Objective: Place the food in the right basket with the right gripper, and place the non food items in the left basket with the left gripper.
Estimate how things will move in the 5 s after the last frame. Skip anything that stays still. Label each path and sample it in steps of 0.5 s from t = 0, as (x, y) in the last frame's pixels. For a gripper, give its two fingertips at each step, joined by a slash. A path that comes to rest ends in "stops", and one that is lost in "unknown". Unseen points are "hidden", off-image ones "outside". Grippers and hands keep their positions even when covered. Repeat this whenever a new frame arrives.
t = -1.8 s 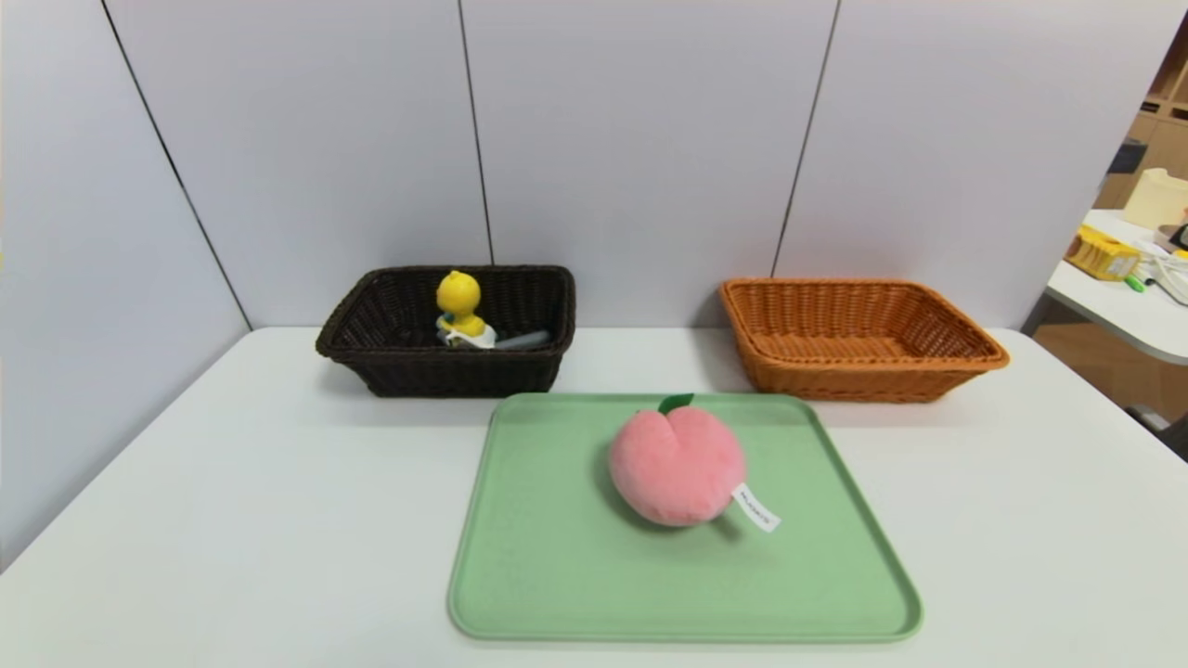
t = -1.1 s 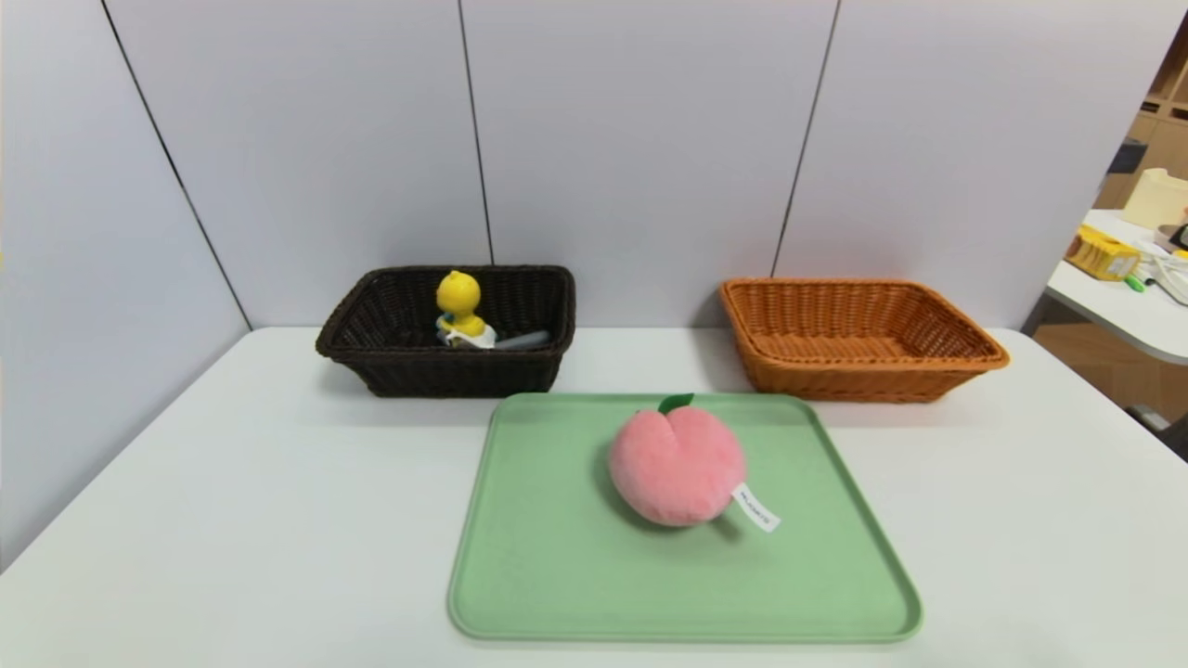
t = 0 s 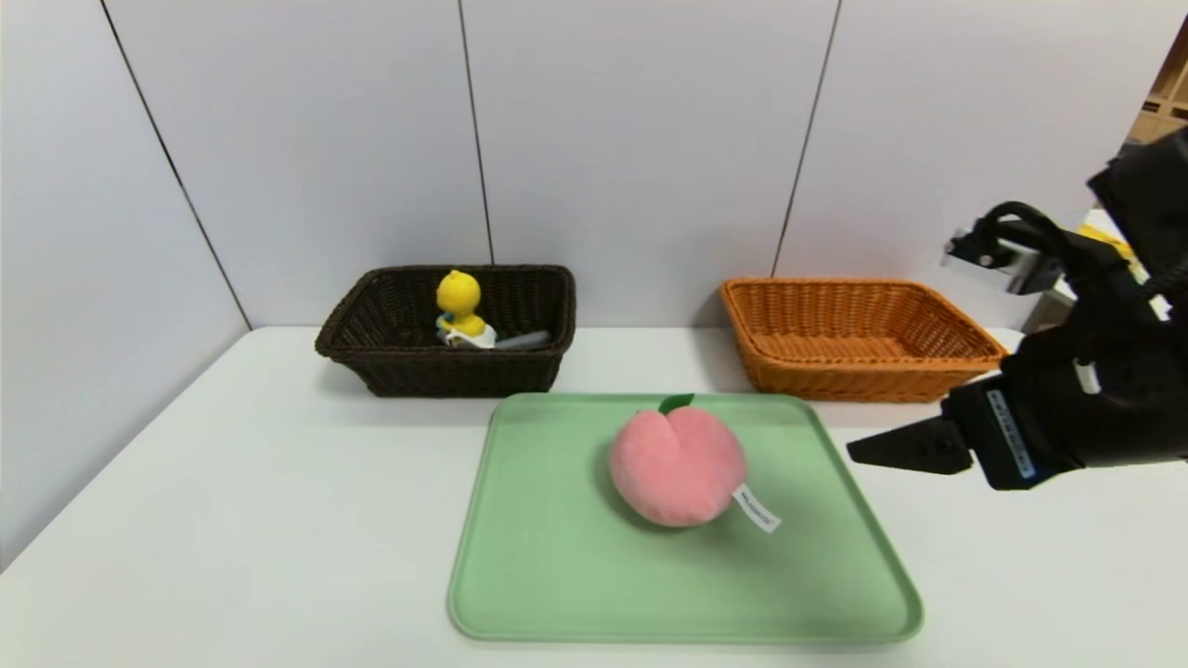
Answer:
robot's right gripper: (860, 460)/(948, 424) (713, 425)/(814, 420) (646, 417)/(749, 426) (652, 454)/(756, 455) (651, 463)/(756, 461) (642, 475)/(748, 469) (648, 480)/(751, 472) (644, 490)/(746, 480) (642, 494)/(741, 484) (669, 491)/(716, 486) (682, 470)/(723, 467)

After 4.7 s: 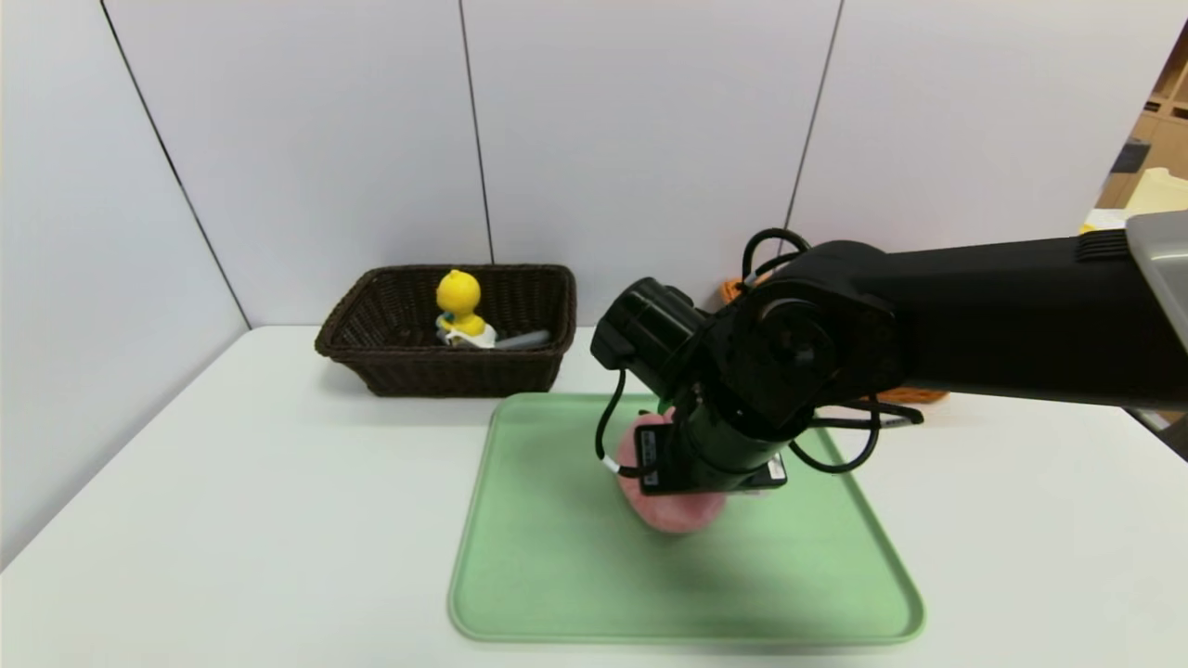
pink plush peach: (674, 471) (694, 429) (773, 337) (844, 256) (869, 260) (876, 302) (876, 317) (876, 317) (871, 334) stops
robot's right gripper: (673, 488)/(716, 483) (688, 453)/(730, 451) (761, 355)/(804, 359) (856, 245)/(893, 252) (870, 285)/(903, 291) (873, 322)/(904, 328) (864, 325)/(915, 335) (852, 318)/(924, 332) (847, 319)/(927, 334) (852, 286)/(937, 304) (871, 251)/(961, 270)

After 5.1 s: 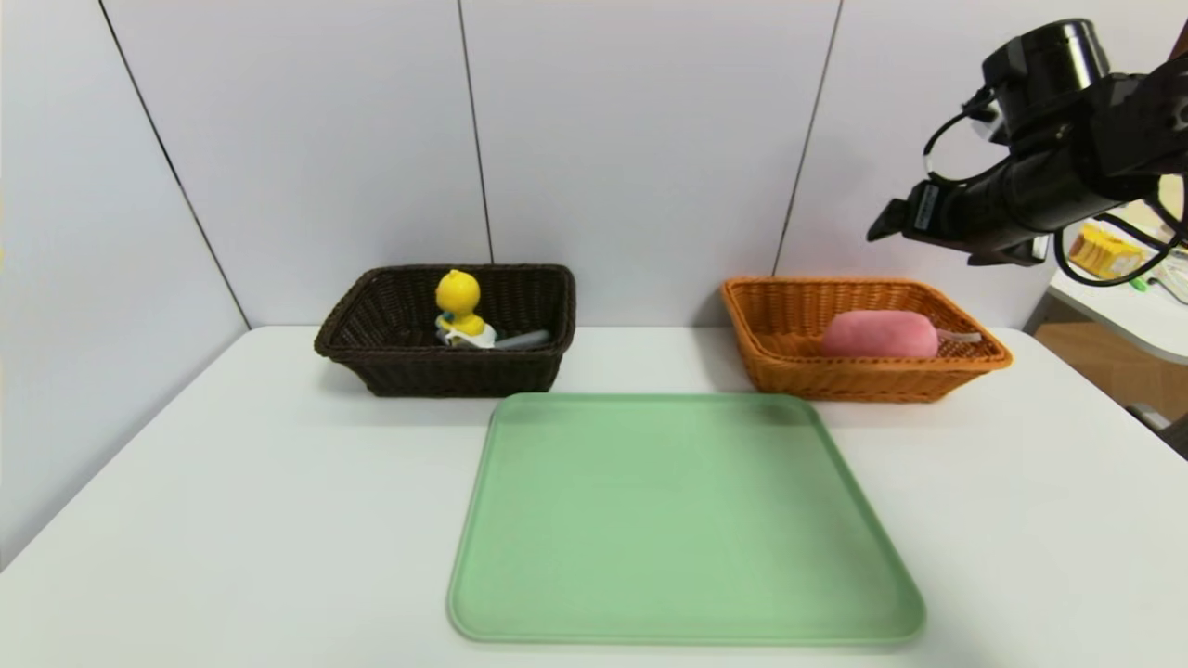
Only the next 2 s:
robot's right gripper: (878, 245)/(969, 265) (988, 245)/(1106, 273) outside outside outside

